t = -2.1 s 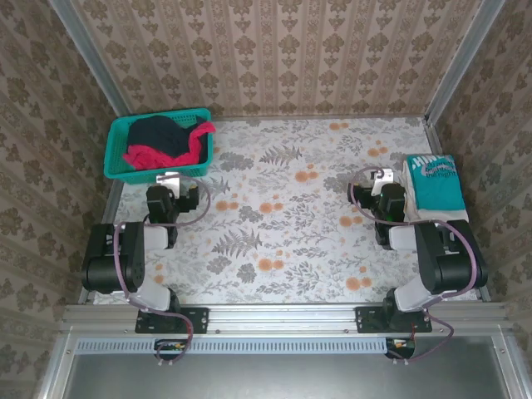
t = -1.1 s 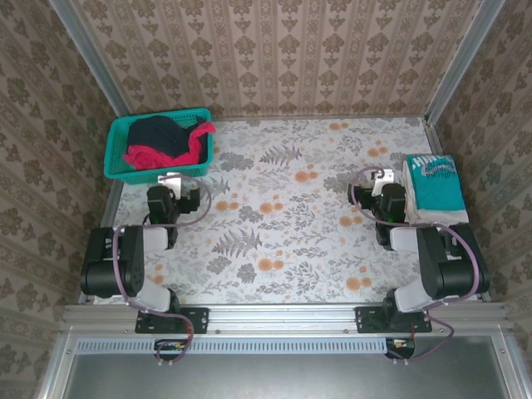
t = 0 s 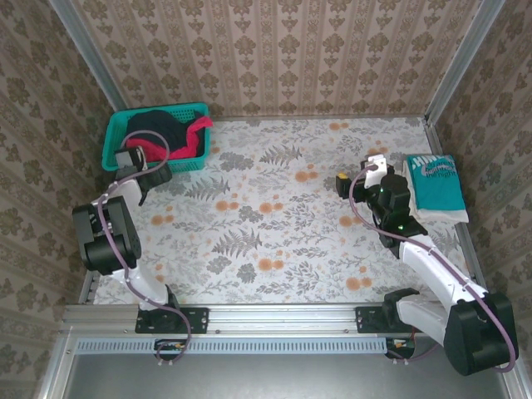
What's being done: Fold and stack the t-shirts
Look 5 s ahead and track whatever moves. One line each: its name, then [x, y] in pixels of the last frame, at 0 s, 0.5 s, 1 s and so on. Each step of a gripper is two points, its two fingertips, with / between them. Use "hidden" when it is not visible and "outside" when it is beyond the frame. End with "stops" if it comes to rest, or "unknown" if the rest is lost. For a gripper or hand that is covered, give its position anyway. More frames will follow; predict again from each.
red t-shirt: [166, 145] [166, 144] [165, 142] [165, 138] [165, 128] [165, 118] [181, 121] [222, 145] [225, 140] [222, 142] [242, 142]
robot's left gripper: [138, 181]/[163, 171] [133, 177]/[157, 164] [123, 155]/[148, 140] [131, 148]/[147, 136] [142, 136]/[142, 135] [132, 71]/[132, 71] [148, 31]/[149, 31] [197, 59]/[198, 60] [208, 79]/[208, 79] [207, 82]/[207, 82] [202, 90]/[202, 90]
robot's right gripper: [342, 173]/[373, 166] [341, 176]/[372, 168] [331, 172]/[360, 165] [325, 170]/[352, 162] [322, 171]/[349, 162] [317, 175]/[342, 166] [312, 176]/[336, 167] [261, 184]/[281, 163] [244, 161]/[247, 159] [228, 165]/[233, 161] [277, 130]/[277, 130]

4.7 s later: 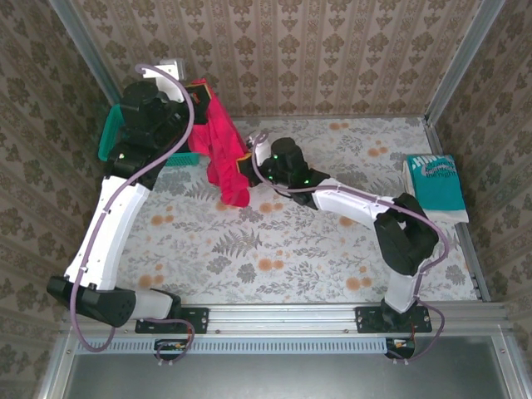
red t-shirt: [223, 144] [255, 141] [277, 172] [283, 195] [283, 195] [283, 195] [282, 196] [280, 194] [279, 189] [279, 188] [279, 201]
robot's left gripper: [204, 86]/[205, 86] [210, 90]/[210, 89] [242, 168]/[250, 168] [213, 212]/[235, 204] [222, 219]/[236, 211] [229, 212]/[230, 212] [217, 210]/[218, 210] [211, 208]/[211, 208] [178, 159]/[178, 159] [194, 217]/[195, 217] [180, 240]/[202, 222]
robot's right gripper: [238, 160]/[239, 160] [303, 111]/[303, 111] [331, 166]/[331, 166] [346, 203]/[347, 203] [346, 205]/[346, 205] [344, 198]/[368, 204] [344, 218]/[358, 230] [347, 207]/[348, 207] [372, 150]/[372, 150] [365, 211]/[365, 211] [354, 215]/[376, 226]

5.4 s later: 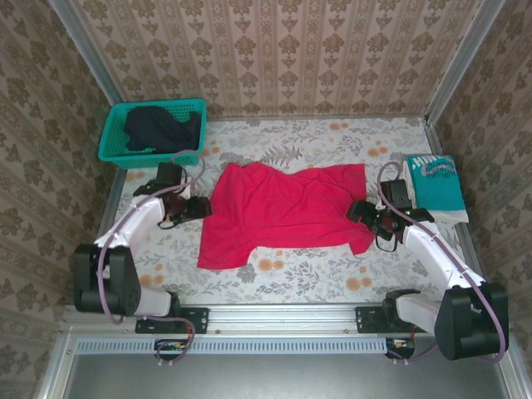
robot's left gripper: [191, 216]/[207, 212] [198, 215]/[212, 215] [204, 221]/[207, 221] [204, 223]/[205, 223] [202, 220]/[202, 220] [198, 220]/[198, 220] stops
robot's right gripper: [352, 214]/[373, 226] [352, 216]/[373, 228] [352, 216]/[373, 228] [365, 224]/[381, 236] [365, 237]/[367, 239] [365, 201]/[379, 211] [374, 229]/[380, 235] [367, 227]/[374, 235] [371, 227]/[371, 228] [382, 220]/[382, 220] [388, 228]/[388, 228]

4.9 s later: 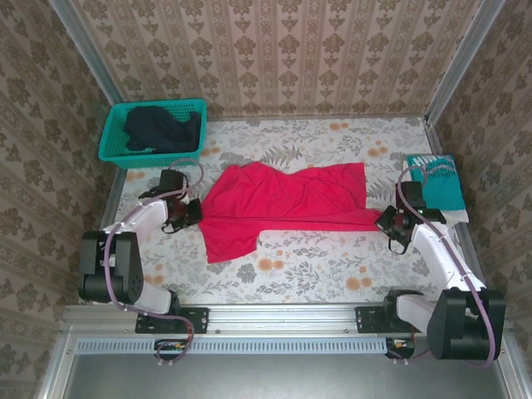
red t-shirt: [280, 204] [280, 202] [280, 202] [280, 202] [280, 202] [280, 202] [280, 202] [280, 202] [282, 199] [289, 185] [290, 170]
robot's left gripper: [197, 219]/[198, 219] [197, 211]/[197, 211] [198, 211]/[198, 210] [199, 211]/[199, 211] [199, 211]/[199, 211] [199, 210]/[199, 210] [199, 210]/[199, 210] [199, 210]/[199, 210] [199, 208]/[199, 208] [194, 187]/[194, 187] [170, 158]/[170, 158]
robot's right gripper: [387, 228]/[387, 228] [381, 207]/[382, 207] [371, 189]/[384, 200] [371, 195]/[378, 203] [372, 197]/[373, 198] [373, 194]/[376, 198] [372, 192]/[376, 196] [370, 191]/[374, 196] [373, 190]/[373, 190] [389, 154]/[390, 154] [420, 133]/[420, 133]

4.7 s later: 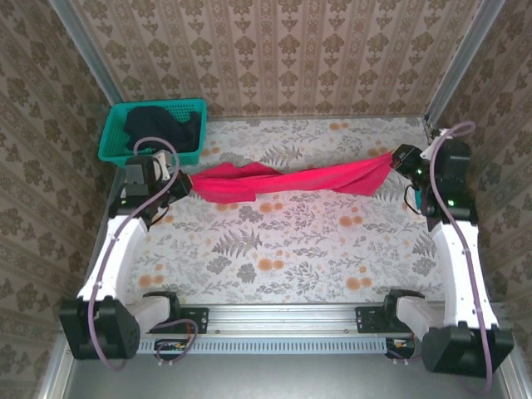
red t-shirt: [291, 179] [289, 165] [289, 153] [280, 130] [277, 126] [283, 152] [270, 89] [283, 139] [291, 175] [292, 184] [293, 184]
robot's left gripper: [188, 181]/[189, 181] [153, 126]/[153, 126] [137, 75]/[137, 74] [141, 64]/[142, 64] [119, 62]/[120, 62] [135, 59]/[136, 58] [144, 20]/[145, 20] [166, 89]/[167, 89] [207, 211]/[208, 211] [207, 224]/[207, 223] [190, 203]/[214, 191]
robot's right gripper: [398, 150]/[398, 150] [437, 115]/[437, 115] [450, 89]/[450, 89] [436, 75]/[436, 75] [463, 84]/[463, 85] [440, 76]/[440, 76] [430, 37]/[430, 37] [428, 100]/[428, 100] [379, 231]/[379, 231] [385, 236]/[385, 237] [377, 200]/[396, 215]

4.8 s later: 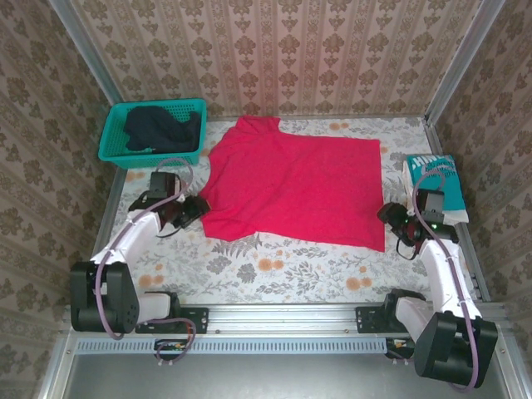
robot's left gripper: [197, 216]/[207, 209] [210, 181]/[233, 171] [215, 182]/[237, 172] [212, 180]/[235, 170] [200, 212]/[218, 202] [206, 223]/[215, 213] [205, 224]/[211, 217] [207, 219]/[208, 219] [208, 221]/[208, 220] [209, 220]/[209, 219] [209, 222]/[212, 218]
robot's right gripper: [383, 215]/[397, 228] [350, 188]/[369, 200] [360, 180]/[376, 195] [359, 172]/[376, 187] [364, 175]/[382, 189] [364, 186]/[383, 200] [364, 187]/[382, 200] [363, 188]/[382, 202] [380, 221]/[395, 235] [380, 235]/[388, 243] [382, 236]/[383, 237]

